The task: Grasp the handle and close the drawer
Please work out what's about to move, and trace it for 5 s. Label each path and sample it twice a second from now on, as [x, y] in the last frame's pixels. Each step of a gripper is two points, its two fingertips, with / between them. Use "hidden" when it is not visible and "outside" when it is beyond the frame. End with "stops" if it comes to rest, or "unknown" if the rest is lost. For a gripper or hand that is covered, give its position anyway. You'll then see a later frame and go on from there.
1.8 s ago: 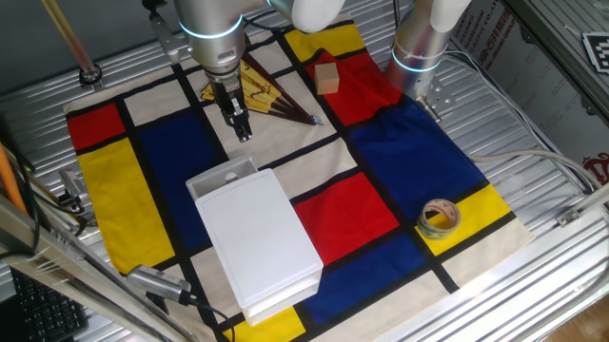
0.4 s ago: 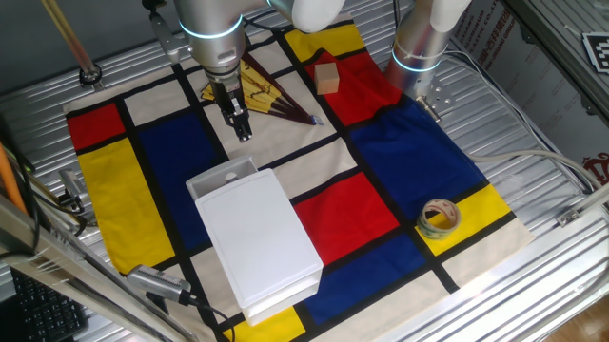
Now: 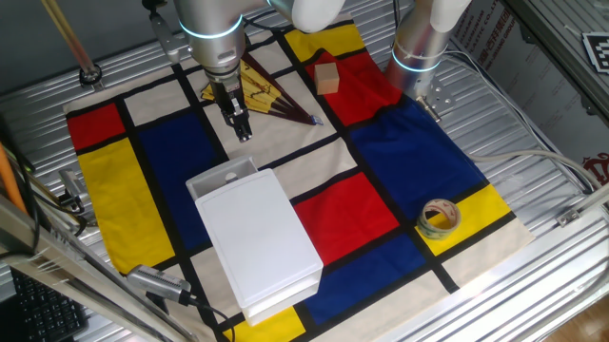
black two-finger gripper: [243, 139]/[244, 141] [243, 139]/[245, 141] [242, 132]/[244, 133] [238, 128]/[240, 129] [236, 126]/[238, 127] [236, 125]/[238, 126] [236, 124]/[238, 125] [234, 124]/[236, 125] [234, 123]/[236, 124] [233, 123]/[235, 123] [225, 125]/[226, 126]

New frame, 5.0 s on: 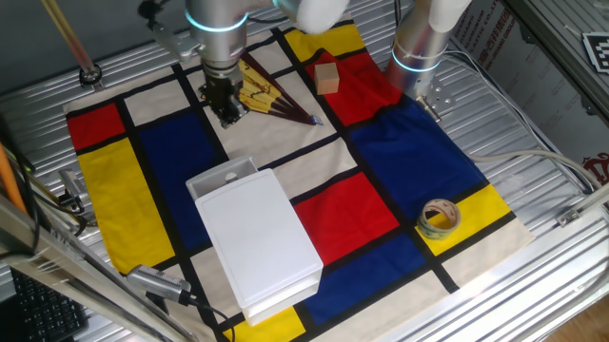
black two-finger gripper: [225, 125]/[226, 126] [202, 125]/[204, 126] [204, 129]/[206, 130] [210, 134]/[212, 135] [212, 138]/[214, 139] [213, 142]/[216, 142] [210, 143]/[212, 143] [196, 150]/[199, 149] [197, 154]/[200, 153] [206, 151]/[209, 150] [208, 150]/[211, 149]

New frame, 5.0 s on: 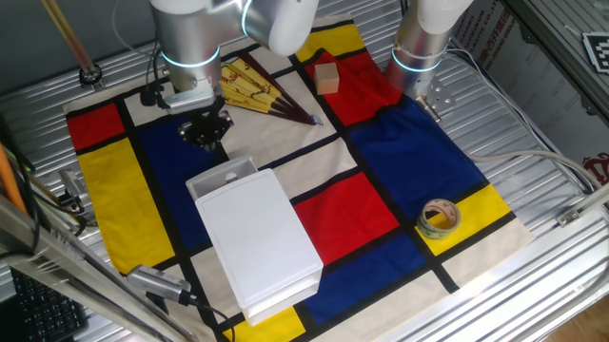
black two-finger gripper: [208, 150]/[211, 149] [202, 153]/[220, 146] [197, 155]/[225, 145] [200, 158]/[225, 150] [203, 161]/[225, 153] [204, 162]/[225, 154] [204, 163]/[226, 155] stops

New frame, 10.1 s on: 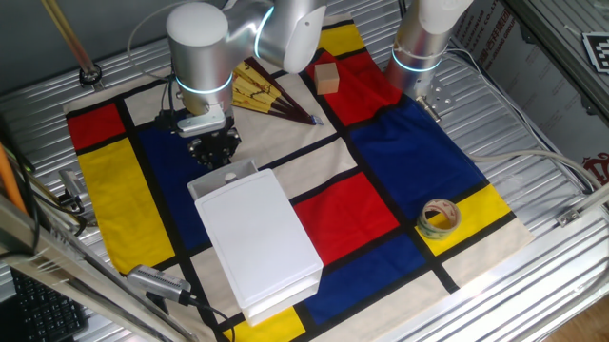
white plastic drawer: [246, 225] [247, 227] [248, 229] [250, 231] [250, 232] [252, 234] [253, 236] [253, 238] stops
black two-finger gripper: [212, 172]/[228, 165] [213, 174]/[229, 167] [214, 176]/[230, 169] [215, 177]/[231, 171] [215, 179]/[232, 172] [217, 181]/[233, 174] [218, 183]/[234, 176] [219, 184]/[235, 177] stops

